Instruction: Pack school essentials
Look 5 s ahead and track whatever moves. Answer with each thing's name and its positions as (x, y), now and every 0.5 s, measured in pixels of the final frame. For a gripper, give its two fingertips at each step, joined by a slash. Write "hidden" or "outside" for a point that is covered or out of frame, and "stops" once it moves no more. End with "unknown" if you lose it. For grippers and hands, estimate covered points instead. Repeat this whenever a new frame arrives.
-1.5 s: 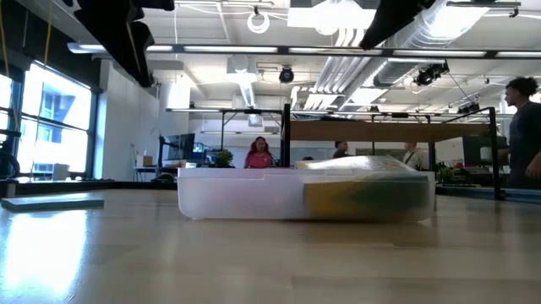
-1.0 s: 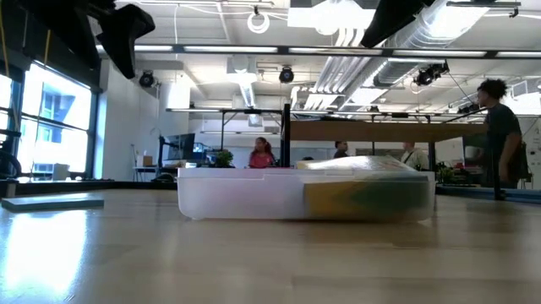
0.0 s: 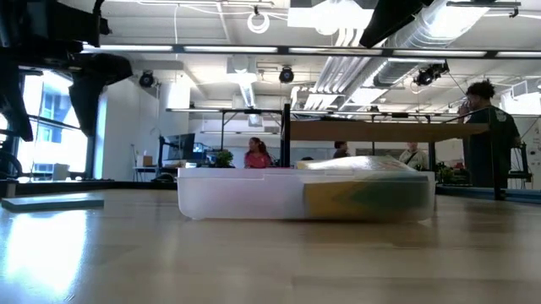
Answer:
flat teal pack: (52, 203) (52, 203) (52, 203) (52, 203) (52, 203) (52, 203) (52, 203) (52, 201) (52, 197) (52, 193) (101, 160)
robot's left gripper: (86, 132)/(30, 136) (82, 95)/(24, 88) (86, 94)/(33, 88) (91, 107)/(42, 106) (89, 132)/(16, 136) (88, 165)/(0, 172) (84, 186)/outside (95, 192)/(7, 202) (89, 200)/(2, 211) (83, 199)/(12, 207) (125, 169)/(67, 176)

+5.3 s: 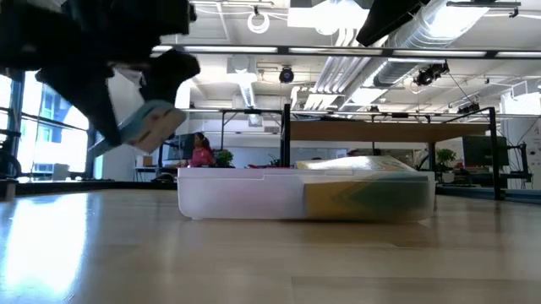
flat teal pack: (140, 129) (212, 92) (226, 120) (240, 148) (249, 187) (249, 193) stops
robot's left gripper: (170, 134)/(120, 140) (240, 97)/(209, 97) (262, 135)/(249, 137) (260, 150)/(252, 146) (260, 152)/(252, 147) (259, 125)/(248, 114) (258, 60)/(246, 17) (234, 60)/(221, 18) (210, 117)/(208, 98) (203, 144)/(212, 128) (198, 150)/(211, 136)
robot's right gripper: (358, 42)/(364, 46) (358, 42)/(364, 46) (357, 41)/(363, 46) (357, 41)/(363, 46) (356, 41)/(363, 46) (356, 41)/(363, 46) (356, 40)/(363, 45) (353, 38)/(361, 44) outside/(329, 17) (322, 53)/(343, 67) (333, 123)/(361, 128)

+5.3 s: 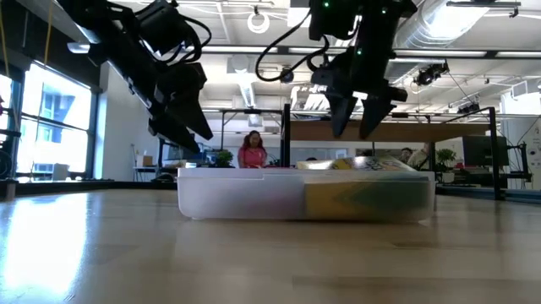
flat teal pack: (249, 193) (249, 193) (249, 193) (249, 193) (250, 193) (265, 193) (299, 194) (309, 195) stops
translucent plastic pencil box: (306, 194) (306, 194) (306, 194) (306, 194) (307, 194) (318, 195) (344, 196) stops
yellow and green crayon box: (366, 200) (366, 200) (366, 200) (366, 200) (367, 200) (381, 201) (412, 202) (420, 203) stops
glossy yellow printed pack: (357, 165) (357, 165) (357, 165) (357, 165) (357, 165) (366, 165) (386, 165) stops
robot's left gripper: (199, 149)/(211, 136) (200, 149)/(212, 135) (201, 147)/(215, 133) (202, 147)/(215, 132) (202, 147)/(215, 133) (202, 147)/(215, 133) (201, 148)/(213, 133) (204, 146)/(205, 118) (210, 137)/(210, 99) stops
robot's right gripper: (337, 139)/(361, 140) (372, 158)/(391, 158) (347, 170)/(371, 176) (346, 175)/(364, 179) (347, 183)/(355, 185) (348, 180)/(349, 180) (344, 172)/(346, 173) (336, 154)/(338, 154) (334, 160)/(336, 160) (330, 170)/(341, 174) (334, 185)/(345, 188)

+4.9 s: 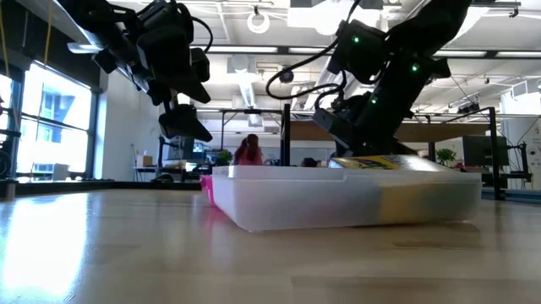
flat teal pack: (309, 195) (319, 195) (339, 196) (338, 196) (333, 196) (332, 196) (343, 196) (353, 197) (359, 197) (414, 199) (484, 201)
translucent plastic pencil box: (347, 198) (352, 198) (361, 197) (354, 198) (344, 198) (340, 199) (347, 199) (353, 199) (356, 201) (397, 204) (455, 206)
pink pencil box lid: (292, 191) (290, 191) (288, 187) (275, 178) (264, 164) (260, 158) (260, 150) (261, 143) (268, 128) (278, 122) (299, 114)
yellow and green crayon box: (421, 203) (427, 202) (434, 201) (429, 201) (419, 200) (412, 199) (411, 199) (410, 198) hidden hidden hidden
glossy yellow printed pack: (389, 164) (394, 164) (403, 165) (399, 165) (391, 164) (387, 164) (389, 165) (391, 165) (394, 166) (410, 166) (441, 166)
robot's left gripper: (210, 136)/(209, 100) (210, 136)/(209, 100) (209, 137)/(207, 101) (205, 140)/(204, 102) (196, 145)/(201, 99) (214, 150)/(222, 99) (227, 128)/(231, 67) (230, 126)/(233, 65) (241, 104)/(240, 36) (258, 79)/(254, 3) (277, 81)/outside
robot's right gripper: (334, 185)/(345, 188) (339, 187)/(341, 188) (339, 183)/(339, 183) (326, 169)/(326, 169) (313, 152)/(313, 152) (310, 150)/(310, 150) (310, 150)/(310, 150) (302, 132)/(313, 138) (304, 97)/(316, 108) (309, 82)/(320, 94) (309, 81)/(319, 96)

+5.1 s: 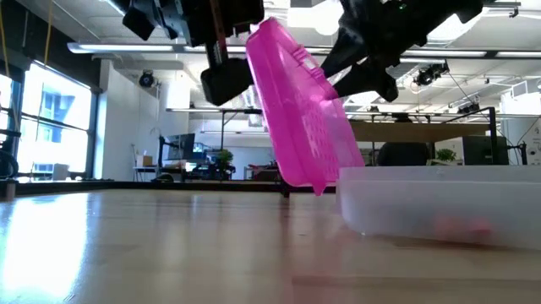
flat teal pack: (499, 201) hidden hidden hidden hidden hidden (497, 212) (491, 212) (486, 212) (487, 213) (500, 214)
translucent plastic pencil box: (467, 206) hidden hidden hidden hidden (507, 205) (486, 205) (481, 206) (477, 206) (475, 207) (489, 208)
pink pencil box lid: (304, 112) (435, 186) (465, 203) (465, 205) (424, 206) (354, 201) (333, 197) (329, 194) (326, 192) (315, 192) (286, 195)
glossy yellow printed pack: (448, 166) hidden hidden hidden hidden hidden (517, 166) (511, 166) (504, 166) (501, 166) hidden
robot's left gripper: (279, 73)/outside (282, 65)/outside (283, 67)/outside (270, 94)/(266, 17) (249, 103)/(248, 49) (225, 91)/(219, 47) (223, 94)/(216, 52) (223, 94)/(216, 52) (223, 94)/(216, 52) (223, 95)/(217, 52) (217, 99)/(211, 56)
robot's right gripper: (315, 82)/(324, 98) (371, 71)/(378, 88) (417, 49)/(422, 75) (473, 154)/(478, 169) (441, 200)/(450, 206) (365, 188)/(375, 194) (333, 176)/(342, 182) (343, 142)/(352, 144) (395, 162)/(406, 159) (386, 183)/(398, 182) (337, 183)/(348, 188)

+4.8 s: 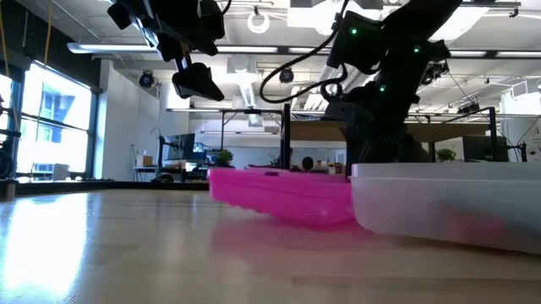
flat teal pack: (500, 214) hidden hidden hidden hidden hidden (511, 213) (500, 205) (520, 205) hidden hidden
translucent plastic pencil box: (478, 207) (499, 209) (499, 209) (499, 209) (499, 209) (490, 209) (465, 205) (456, 199) (467, 201) (466, 201) (461, 201)
pink pencil box lid: (295, 195) (277, 194) (277, 194) (277, 194) (277, 194) (269, 194) (249, 195) (275, 194) (306, 183) (321, 149) (333, 121)
robot's left gripper: (222, 95)/(216, 52) (214, 101)/(208, 58) (211, 94)/(195, 44) (228, 122)/(217, 76) (237, 159)/(235, 119) (235, 167)/(230, 125) (228, 168)/(217, 123) (223, 167)/(214, 120) (243, 152)/(238, 96) (261, 103)/(250, 28) (275, 92)/(269, 20)
robot's right gripper: (350, 183)/(362, 185) (328, 176)/(339, 182) (354, 137)/(361, 142) (472, 113)/(471, 122) outside outside (534, 213)/outside (485, 200)/(497, 191) (482, 190)/(491, 182) (481, 190)/(490, 181) (474, 191)/(484, 183)

